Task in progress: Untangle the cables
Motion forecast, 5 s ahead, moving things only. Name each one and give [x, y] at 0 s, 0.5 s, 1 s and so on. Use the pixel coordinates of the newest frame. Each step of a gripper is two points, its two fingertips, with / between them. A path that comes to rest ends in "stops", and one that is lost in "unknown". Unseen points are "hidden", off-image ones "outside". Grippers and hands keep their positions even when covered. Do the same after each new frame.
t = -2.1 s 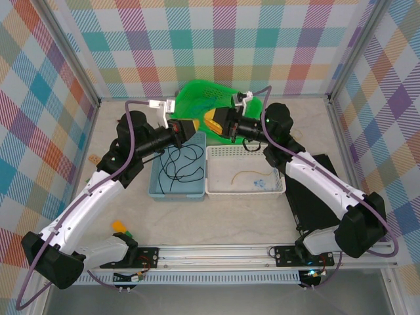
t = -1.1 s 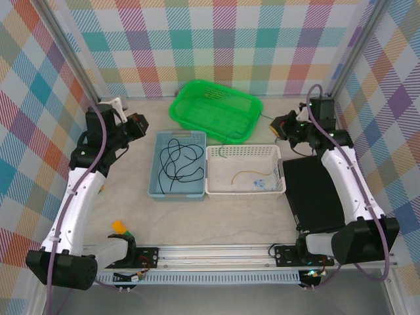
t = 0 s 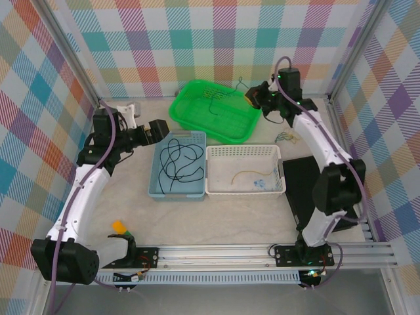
green cable: [227, 93] [215, 114] [221, 111] stops
green cable: [283, 136] [283, 136] [283, 136] [283, 136] [283, 136] [281, 134] [286, 119] [284, 117] [277, 127] [268, 135] [260, 142]
yellow cable: [293, 136] hidden [293, 136] [293, 136] [293, 136] [292, 135] [297, 122] [295, 121] [288, 130] [278, 135] [267, 138]
robot's left gripper: [149, 129]/[168, 127] [149, 132]/[168, 131] [166, 135]/[180, 136] [181, 141]/[194, 144] [179, 143]/[192, 146] [178, 140]/[191, 142] [178, 135]/[193, 139] [192, 131]/[205, 138] [205, 133]/[217, 142] [223, 140]/[232, 154] [245, 141]/[253, 159]
robot's right gripper: [246, 96]/[247, 96] [228, 94]/[237, 103] [273, 108]/[286, 111] [292, 137]/[300, 140] [288, 128]/[294, 130] [290, 131]/[290, 131] [301, 106]/[301, 106] [296, 114]/[296, 114] [291, 123]/[291, 123] [282, 125]/[282, 125] [269, 134]/[269, 134]

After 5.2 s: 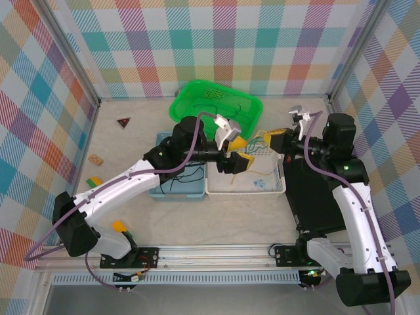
green cable: [256, 145] [244, 147] [233, 149] [220, 150] [214, 153] [213, 157] [216, 158] [218, 159] [218, 160] [218, 162] [217, 164]
yellow cable: [262, 140] [264, 141] [266, 142] [283, 138] [289, 142] [281, 154] [290, 167] [300, 180] [304, 185] stops
robot's left gripper: [247, 144]/[254, 160] [249, 151]/[249, 151] [230, 153]/[230, 153] [211, 157]/[211, 158] [202, 157]/[202, 158] [203, 163]/[203, 163] [208, 165]/[208, 165] stops
robot's right gripper: [266, 135]/[266, 135] [268, 133]/[268, 133] [280, 133]/[280, 133] [302, 133]/[302, 133] [319, 134]/[319, 134] [296, 142]/[296, 142] [306, 152]/[306, 152] [323, 175]/[325, 176] [317, 160]/[329, 168] [249, 156]/[253, 149] [229, 166]/[229, 154]

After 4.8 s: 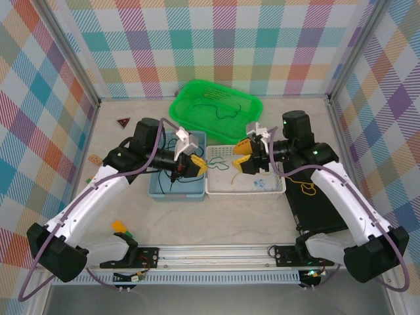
green cable: [217, 163] [217, 166] [217, 171] [218, 172] [212, 155] [205, 135] [198, 114] [209, 107] [219, 109] [228, 119] [228, 119]
robot's left gripper: [206, 168]/[206, 168] [207, 171]/[207, 171] [206, 174]/[206, 175] [208, 175]/[208, 176] [209, 171]/[209, 172] [192, 146]/[193, 146] [184, 120]/[184, 120] [189, 106]/[189, 106] [190, 105]/[207, 109] [176, 113]/[193, 123] [176, 141]/[191, 151]
robot's right gripper: [233, 164]/[234, 152] [227, 164]/[227, 154] [225, 167]/[224, 161] [222, 170]/[221, 165] [224, 163]/[224, 163] [252, 155]/[252, 155] [270, 151]/[271, 151] [274, 132]/[288, 133] [286, 138]/[300, 143] [319, 161]/[330, 171] [309, 190]/[317, 199]

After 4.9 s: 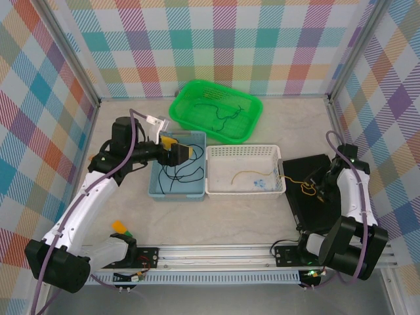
yellow cable: [304, 185] [289, 163] [273, 140] [256, 127] [243, 128] [239, 131] [237, 146] [239, 151] [238, 149] [236, 147] [236, 145]
robot's left gripper: [176, 141]/[191, 151] [174, 143]/[190, 151] [173, 132]/[190, 143] [203, 139]/[211, 154] [223, 145]/[229, 160] [227, 153]/[227, 154] [223, 164]/[223, 165] [224, 167]/[224, 168] [226, 161]/[226, 162] [228, 152]/[228, 152] [217, 137]/[217, 137]
robot's right gripper: [310, 186]/[321, 196] [312, 191]/[312, 191] [307, 144]/[307, 145] [263, 134]/[263, 134] [252, 137]/[252, 137] [249, 137]/[258, 133] [243, 138]/[250, 137] [239, 134]/[239, 134] [226, 143]/[226, 143] [230, 143]/[230, 143] [260, 147]/[260, 148]

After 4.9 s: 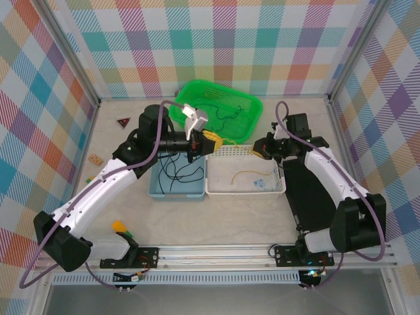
yellow cable: [236, 145] [236, 145] [248, 159] [249, 169] [246, 171] [241, 177] [241, 177] [241, 177] [241, 177] [243, 176] [244, 174]
robot's left gripper: [221, 140]/[221, 140] [198, 138]/[198, 138] [217, 151]/[217, 152] [230, 161]/[230, 162] [231, 162]/[232, 164] [226, 157]/[233, 167] [185, 125]/[203, 139] [118, 138]/[144, 134] [104, 177]/[127, 166] [121, 165]/[144, 160] [125, 154]/[148, 151]
robot's right gripper: [255, 150]/[255, 151] [274, 144]/[274, 145] [281, 160]/[281, 160] [277, 168]/[277, 168] [267, 162]/[277, 166] [285, 147]/[298, 152] [286, 144]/[309, 150] [288, 145]/[312, 149] [285, 161]/[309, 162] [279, 162]/[302, 161] [276, 152]/[298, 150]

